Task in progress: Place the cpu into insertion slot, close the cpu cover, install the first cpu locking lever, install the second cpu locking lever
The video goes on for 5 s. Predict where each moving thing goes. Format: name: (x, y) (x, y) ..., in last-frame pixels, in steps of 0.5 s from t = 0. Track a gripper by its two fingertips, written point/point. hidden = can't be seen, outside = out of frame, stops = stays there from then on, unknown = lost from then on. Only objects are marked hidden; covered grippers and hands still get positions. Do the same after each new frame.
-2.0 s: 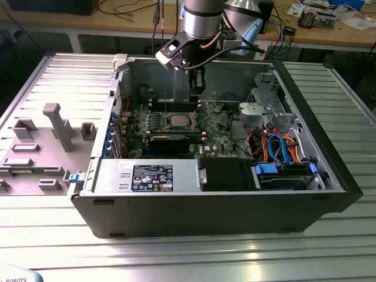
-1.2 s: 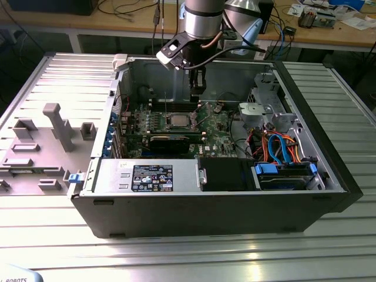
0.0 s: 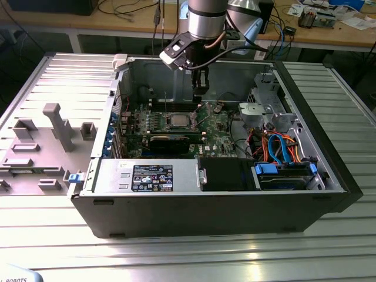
gripper: (196, 101)/(196, 101) (198, 101)/(198, 101) (199, 101)/(199, 101) (201, 101)/(201, 101) (204, 101)/(204, 101) (206, 102)/(206, 102) (208, 103)/(208, 102) (211, 104)/(211, 103) (213, 104)/(213, 104) (215, 106)/(215, 105) (216, 106)/(216, 106)

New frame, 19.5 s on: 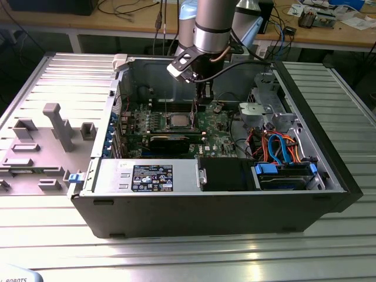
metal CPU socket cover: (194, 112) (192, 112) (191, 112) (185, 116) (180, 120) stops

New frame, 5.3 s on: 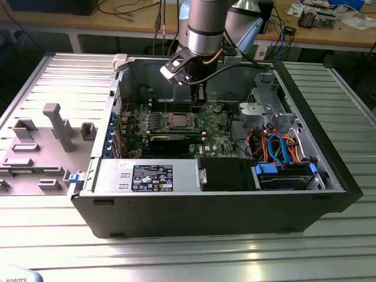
gripper: (194, 111)/(194, 111) (194, 111)/(194, 111) (193, 111)/(193, 111) (191, 112)/(191, 112) (190, 114)/(190, 113) (187, 115)/(187, 115) (182, 115)/(182, 115) (180, 115)/(180, 115) (178, 115)/(178, 115) (176, 116)/(176, 115) (175, 116)/(175, 116)

